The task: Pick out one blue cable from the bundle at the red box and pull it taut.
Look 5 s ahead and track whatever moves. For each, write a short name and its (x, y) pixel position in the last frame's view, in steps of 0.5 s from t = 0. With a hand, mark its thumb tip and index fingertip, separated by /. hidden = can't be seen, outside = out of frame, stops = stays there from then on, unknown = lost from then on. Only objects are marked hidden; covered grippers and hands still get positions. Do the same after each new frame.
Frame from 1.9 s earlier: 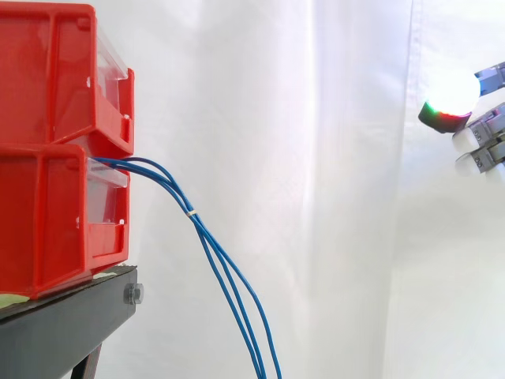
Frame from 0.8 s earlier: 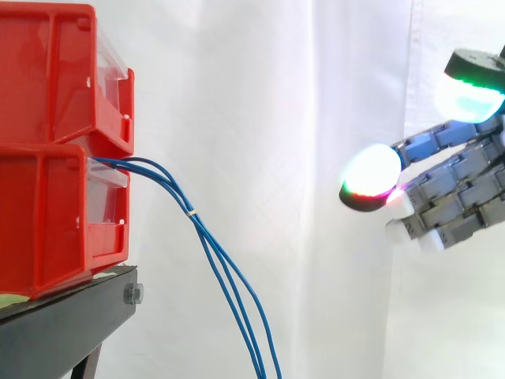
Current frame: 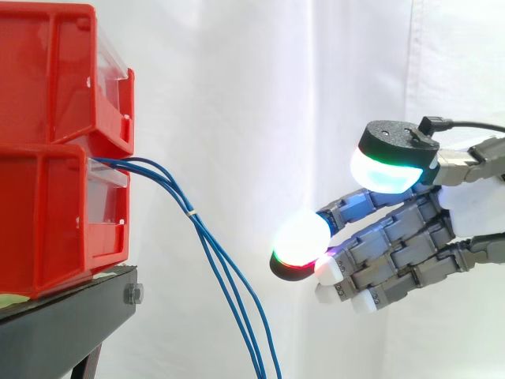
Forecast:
single blue cable: (211, 239) (211, 239) (211, 239) (211, 239) (213, 238) (217, 236) (226, 231) (235, 227) (246, 221) (249, 212) (250, 212)
tied bundle of blue cables: (207, 240) (207, 240) (207, 240) (207, 240) (208, 239) (211, 237) (219, 232) (226, 227) (236, 220) (241, 213) (243, 213)
five-fingered robot hand: (372, 174)/(298, 239) (331, 194)/(260, 257) (272, 214)/(196, 279) (260, 213)/(171, 284) (258, 199)/(156, 280) (261, 185)/(165, 268) (254, 181)/(177, 254) (247, 181)/(189, 241) (244, 187)/(199, 227) (245, 169)/(202, 215) (246, 170)/(210, 220)

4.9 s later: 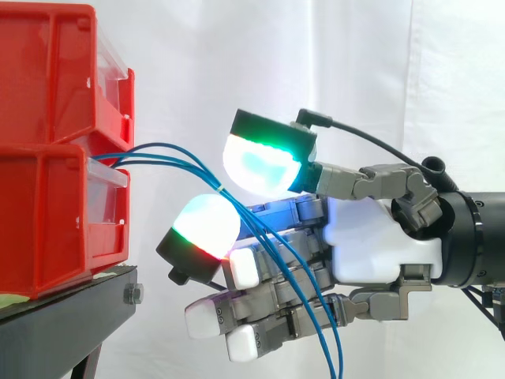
single blue cable: (249, 212) (250, 211) (251, 210) (257, 207) (264, 199) (268, 190) (268, 187) (266, 184) (263, 180) (266, 178) (269, 176)
tied bundle of blue cables: (242, 214) (244, 211) (245, 211) (251, 207) (259, 198) (263, 189) (265, 186) (267, 185) (267, 183) (268, 180) (269, 177)
five-fingered robot hand: (245, 172)/(209, 220) (251, 161)/(212, 219) (255, 156)/(215, 220) (258, 180)/(225, 216) (266, 185)/(236, 207) (275, 173)/(242, 199) (270, 166)/(243, 196) (261, 163)/(244, 196) (263, 162)/(247, 194) (267, 160)/(250, 191) (271, 158)/(253, 187)

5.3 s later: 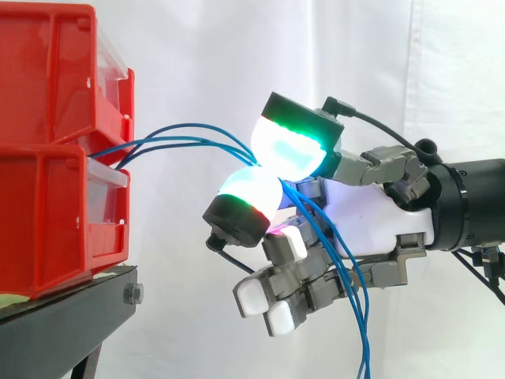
single blue cable: (271, 175) (272, 176) (272, 176) (271, 173) (270, 171) (268, 172) (266, 170) (265, 165) (267, 164) (270, 164) (273, 164)
tied bundle of blue cables: (269, 175) (270, 174) (270, 173) (271, 171) (273, 169) (272, 172) (234, 200) (146, 254) (126, 266) (124, 266) (121, 266)
five-fingered robot hand: (273, 156)/(255, 186) (267, 148)/(254, 186) (263, 142)/(254, 187) (266, 147)/(255, 184) (270, 151)/(257, 183) (283, 160)/(258, 183) (287, 160)/(255, 181) (266, 127)/(248, 177) (258, 123)/(247, 176) (254, 128)/(249, 175) (249, 132)/(250, 174)

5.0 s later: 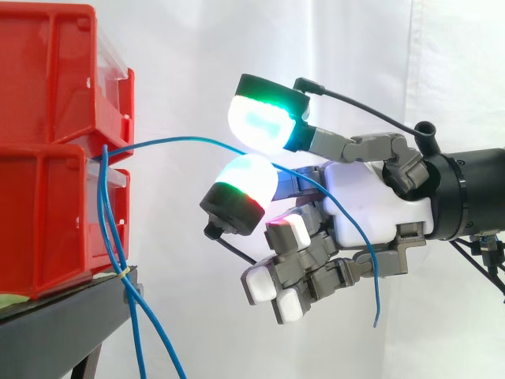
five-fingered robot hand: (249, 132)/(250, 174) (254, 134)/(250, 175) (258, 136)/(251, 176) (262, 139)/(252, 175) (266, 142)/(253, 174) (265, 141)/(251, 173) (254, 137)/(248, 169) (259, 136)/(248, 169) (262, 130)/(245, 169) (263, 131)/(245, 168) (264, 137)/(246, 169)

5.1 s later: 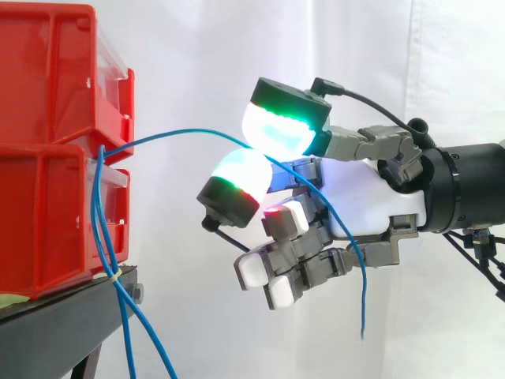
single blue cable: (274, 161) (278, 156) (289, 143) (291, 148) (294, 152) (299, 171) (299, 176) (297, 171) stops
tied bundle of blue cables: (112, 267) (115, 266) (124, 265) (115, 265) (106, 265) stops
five-fingered robot hand: (264, 138)/(246, 169) (272, 136)/(255, 166) (292, 130)/(278, 159) (294, 133)/(278, 163) (297, 137)/(279, 166) (303, 156)/(284, 184) (305, 163)/(285, 191) (302, 156)/(281, 185) stops

